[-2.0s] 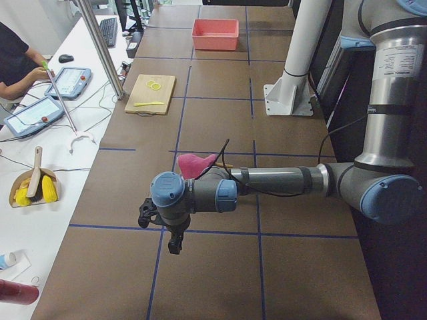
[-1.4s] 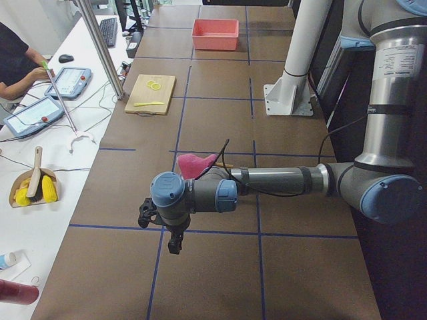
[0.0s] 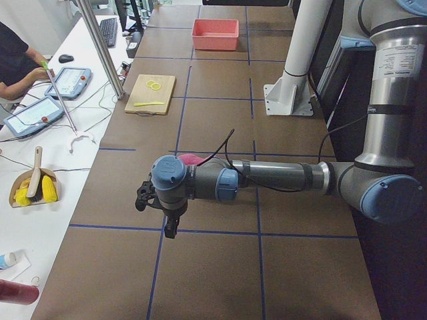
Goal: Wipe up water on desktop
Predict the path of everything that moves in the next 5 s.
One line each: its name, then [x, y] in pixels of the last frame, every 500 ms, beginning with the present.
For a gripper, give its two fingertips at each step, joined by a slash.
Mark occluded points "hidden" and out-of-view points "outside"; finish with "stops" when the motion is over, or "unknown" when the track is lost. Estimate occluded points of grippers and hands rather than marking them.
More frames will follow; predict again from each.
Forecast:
robot's left gripper: [174, 233]/[181, 208] [179, 200]/[182, 177] [190, 188]/[190, 166] [195, 180]/[194, 160] [195, 175]/[195, 156] [195, 174]/[195, 158] [196, 173]/[195, 162] [196, 171]/[195, 164] stops

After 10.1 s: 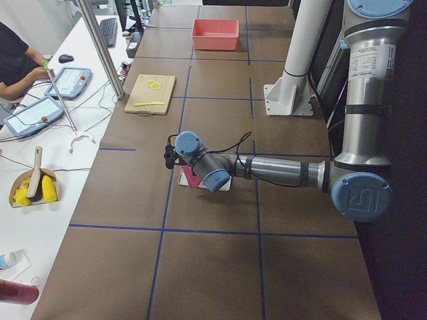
pink cloth: [197, 170] [192, 162] [189, 144] [186, 120] [184, 96] [189, 86] [195, 80] [200, 74] [204, 72] [207, 69] [208, 69]
robot's left gripper: [198, 164]/[198, 164] [195, 156]/[195, 156] [186, 128]/[186, 128] [181, 93]/[181, 93] [182, 82]/[181, 82] [182, 77]/[182, 77] [192, 71]/[192, 70] [201, 61]/[201, 61] [204, 57]/[204, 57] stops
robot's right gripper: [206, 2]/outside [206, 2]/outside [205, 2]/outside [199, 8]/[198, 5] [195, 28]/[193, 24] [207, 56]/[203, 51] [218, 64]/[212, 59] [221, 67]/[214, 62] stops

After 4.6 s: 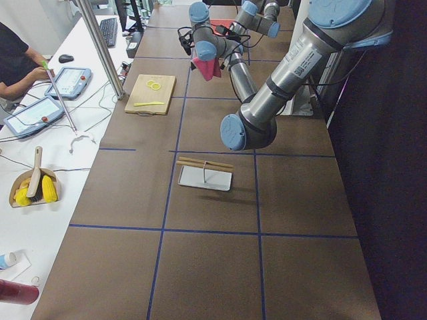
pink cloth: [207, 68] [208, 69] [208, 69] [213, 71] hidden hidden hidden hidden [238, 67] hidden hidden
robot's left gripper: [205, 56]/[205, 55] [205, 57]/[205, 56] [205, 57]/[205, 57] [206, 59]/[204, 55] [209, 62]/[201, 48] [200, 70]/[192, 56] [197, 83]/[190, 68] [195, 98]/[191, 83] [192, 129]/[193, 113] [189, 139]/[192, 122] [188, 141]/[191, 124]
robot's right gripper: [221, 68]/[214, 63] [218, 67]/[216, 66] [217, 67]/[217, 67] [217, 66]/[217, 66] [217, 66]/[217, 66] [219, 61]/[219, 61] [230, 56]/[230, 56] [242, 55]/[242, 55] [238, 63]/[238, 63] [223, 71]/[223, 71] [209, 67]/[209, 67]

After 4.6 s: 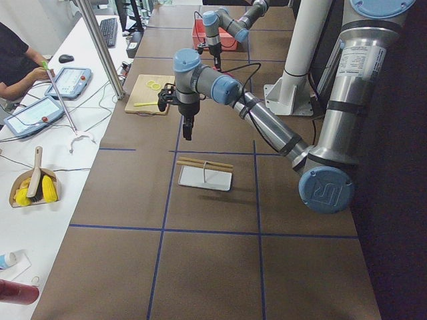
pink cloth: hidden hidden hidden [204, 65] [207, 67] [211, 68] [214, 70] [215, 70] [216, 71] [219, 72] [223, 70]
robot's left gripper: [189, 140]/[191, 123] [188, 142]/[191, 124] [183, 151]/[186, 133] [176, 168]/[182, 150] [172, 177]/[179, 158] [170, 195]/[178, 176] [169, 216]/[178, 196] [168, 222]/[177, 201] [169, 224]/[177, 203] stops
robot's right gripper: [220, 72]/[220, 72] [206, 66]/[206, 65] [196, 56]/[196, 56] [203, 61]/[203, 61] [220, 69]/[220, 69] [233, 75]/[233, 75] [218, 69]/[218, 68] [206, 61]/[206, 61] [210, 65]/[210, 65] [223, 70]/[223, 70] [224, 68]/[224, 67]

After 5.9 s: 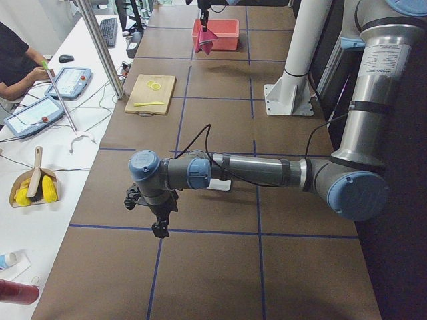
robot's left gripper: [167, 235]/[176, 212] [173, 240]/[179, 216] [173, 240]/[179, 216] [173, 240]/[178, 216] [171, 239]/[177, 214] [171, 239]/[176, 214] [172, 239]/[177, 214] [175, 242]/[180, 217] stops
robot's right gripper: [205, 30]/[206, 30] [203, 10]/[203, 10] [211, 8]/[211, 7] [212, 9]/[211, 6] [211, 3]/outside stops

